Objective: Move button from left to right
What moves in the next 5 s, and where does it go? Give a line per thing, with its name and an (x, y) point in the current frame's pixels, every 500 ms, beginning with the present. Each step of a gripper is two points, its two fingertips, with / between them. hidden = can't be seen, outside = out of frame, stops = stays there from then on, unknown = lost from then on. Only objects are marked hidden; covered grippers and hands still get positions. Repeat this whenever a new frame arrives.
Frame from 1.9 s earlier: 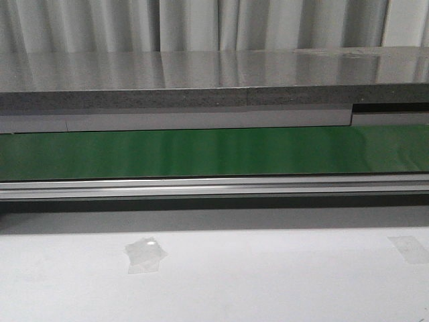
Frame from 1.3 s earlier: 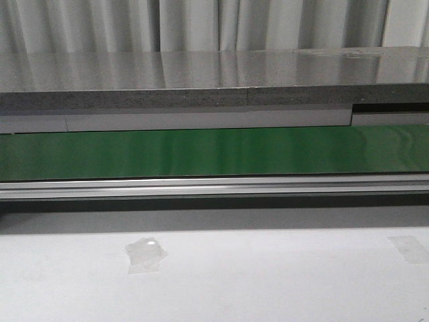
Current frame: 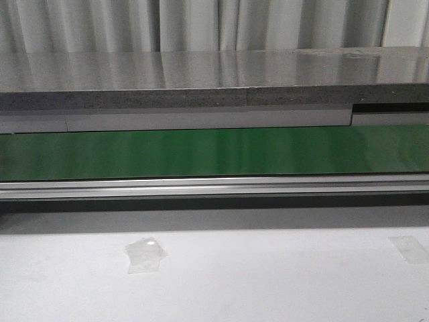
yellow push button with black body: hidden hidden hidden (6, 143) (31, 145) (62, 145) (94, 144) (126, 143) (158, 143) (189, 142) (221, 142)

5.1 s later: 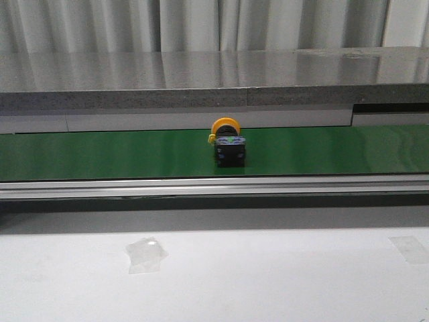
yellow push button with black body: (228, 142) (260, 141) (293, 141) (325, 140) (352, 140) (364, 128) (400, 83) hidden hidden hidden hidden
robot's right gripper: outside outside (369, 76)/(405, 81) (342, 110)/(378, 112) (338, 140)/(376, 138) (346, 149)/(372, 147) (417, 79)/outside outside outside outside outside

